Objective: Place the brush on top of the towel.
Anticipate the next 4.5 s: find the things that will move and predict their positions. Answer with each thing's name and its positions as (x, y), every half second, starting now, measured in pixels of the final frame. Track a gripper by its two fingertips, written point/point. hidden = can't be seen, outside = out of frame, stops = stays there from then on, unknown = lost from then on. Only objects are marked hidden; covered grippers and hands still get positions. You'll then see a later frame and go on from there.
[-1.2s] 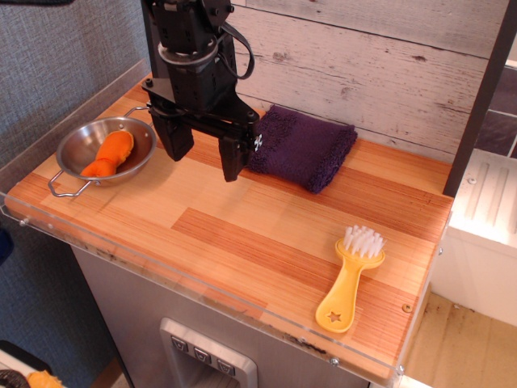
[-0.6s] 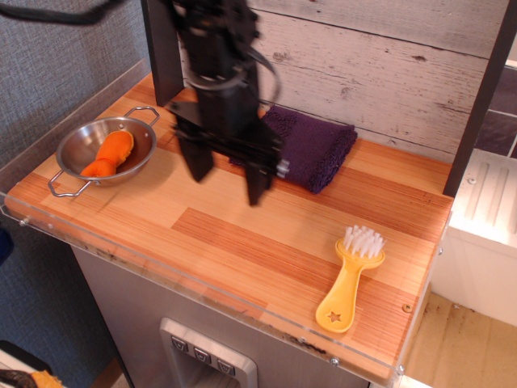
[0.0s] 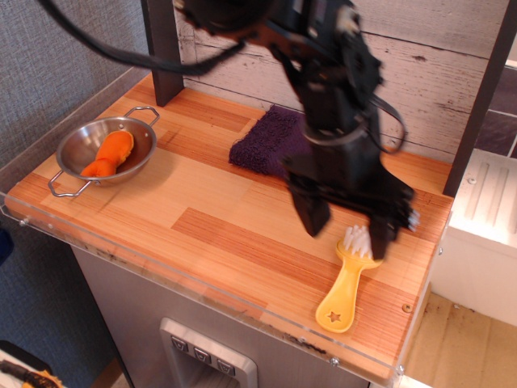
yellow brush with white bristles: (350, 278) (348, 276) (338, 265) (328, 253) (311, 218) (285, 145) (284, 124) (288, 122) (290, 133) (290, 133)
black robot gripper: (314, 235)/(379, 259) (318, 264)/(378, 290) (313, 261)/(362, 283) (308, 258)/(346, 275) (295, 228)/(325, 240) (271, 157)/(298, 164) (269, 136)/(295, 143) (269, 131)/(299, 139) (241, 138)/(287, 153) (200, 148)/(251, 166)

